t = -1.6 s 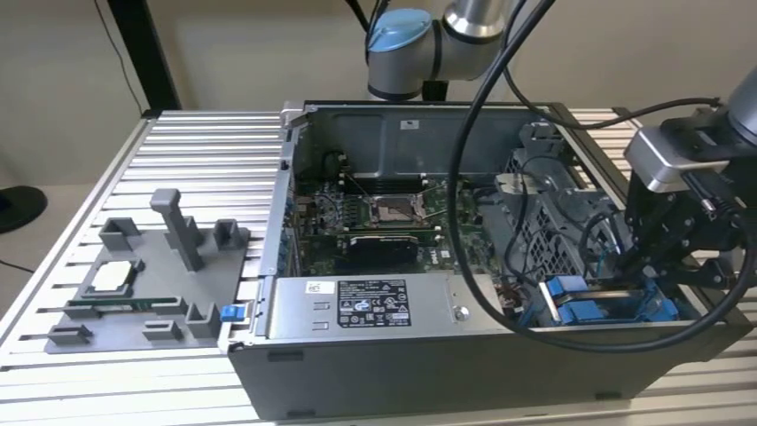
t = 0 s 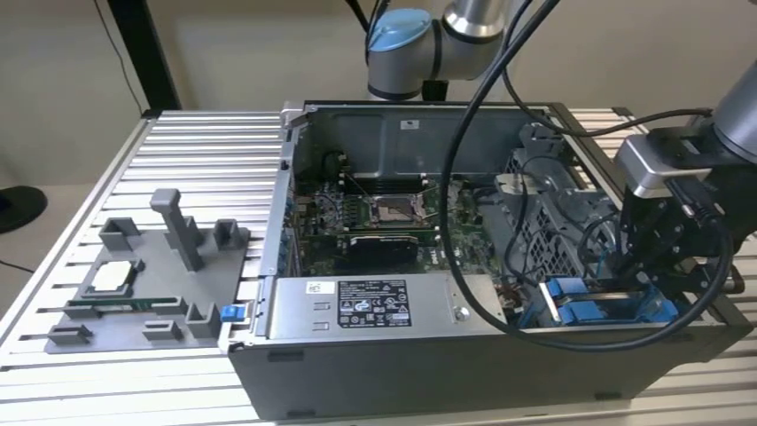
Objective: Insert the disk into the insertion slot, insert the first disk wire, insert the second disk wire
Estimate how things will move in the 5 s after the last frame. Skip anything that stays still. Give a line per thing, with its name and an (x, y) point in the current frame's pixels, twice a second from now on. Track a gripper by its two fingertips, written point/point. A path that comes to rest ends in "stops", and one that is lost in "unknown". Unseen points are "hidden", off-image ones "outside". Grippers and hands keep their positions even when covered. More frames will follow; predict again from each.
gripper: (623, 281)/(623, 281) (622, 282)/(622, 282) (630, 272)/(630, 272) (641, 258)/(641, 258) (647, 254)/(647, 254) (653, 253)/(653, 253) (653, 253)/(653, 253) (653, 253)/(653, 253) (653, 253)/(653, 253) (653, 253)/(653, 253) (641, 210)/(690, 284)

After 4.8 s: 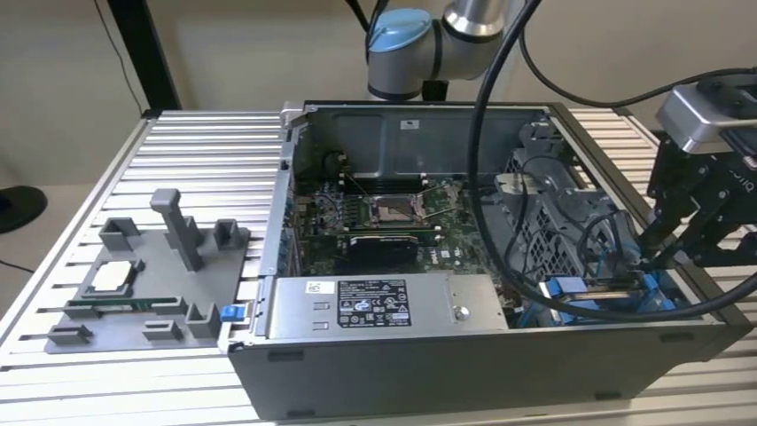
gripper: (639, 210)/(688, 285) (644, 207)/(694, 281) (641, 202)/(688, 273) (654, 241)/(654, 241) (654, 241)/(654, 241) (642, 202)/(689, 273) (645, 206)/(693, 278) (644, 208)/(692, 280) stops

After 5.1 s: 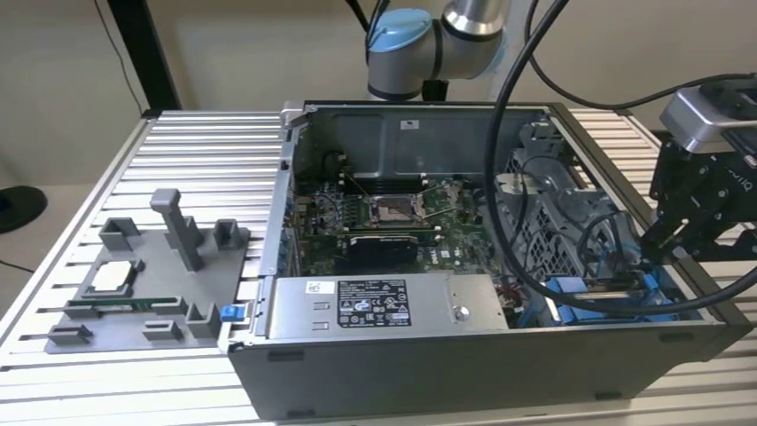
black disk cable: (607, 230) (609, 230) (612, 230) (613, 230) (613, 230) (611, 227) (609, 222) (604, 225) (598, 227) (592, 229) (591, 230)
gripper: (640, 210)/(688, 282) (639, 210)/(687, 282) (651, 245)/(657, 254) (653, 250)/(653, 250) (652, 249)/(652, 249) (654, 247)/(654, 247) (655, 237)/(655, 237) (639, 234)/(639, 234) (618, 235)/(618, 235) (618, 245)/(618, 245) (616, 243)/(616, 243)

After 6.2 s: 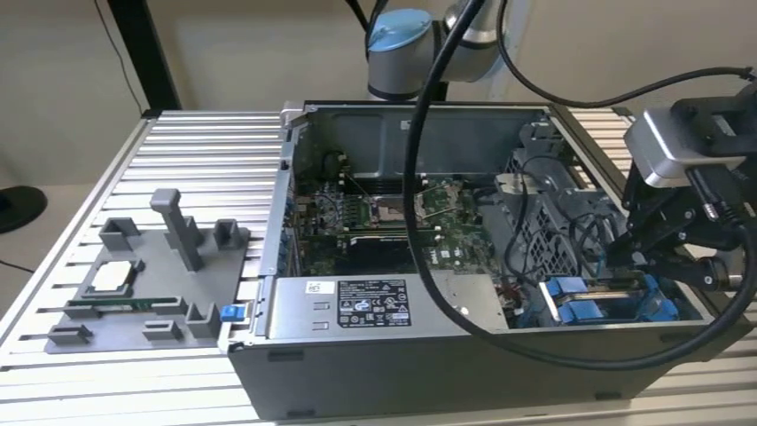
gripper: (618, 256)/(618, 256) (619, 254)/(619, 254) (617, 256)/(617, 256) (616, 260)/(616, 260) (615, 263)/(615, 263) (614, 264)/(614, 264) (614, 265)/(614, 265) (614, 266)/(614, 266) stops

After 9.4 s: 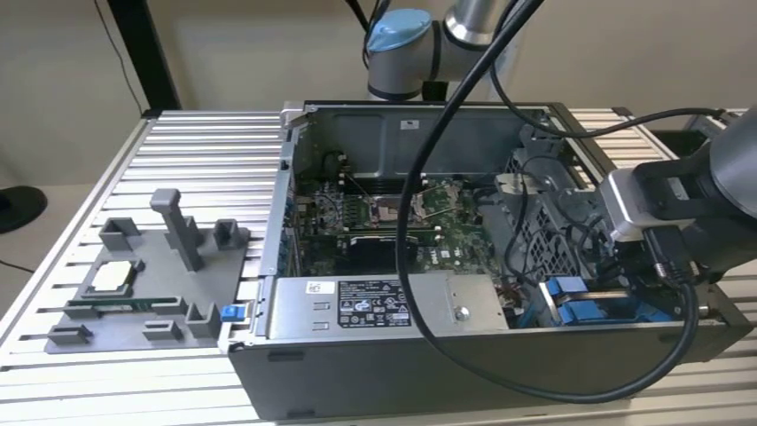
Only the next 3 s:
gripper: (608, 275)/(608, 275) (607, 276)/(607, 276) (609, 218)/(642, 302) (620, 202)/(655, 288) (629, 253)/(629, 253) (630, 263)/(630, 263) (636, 264)/(636, 264)

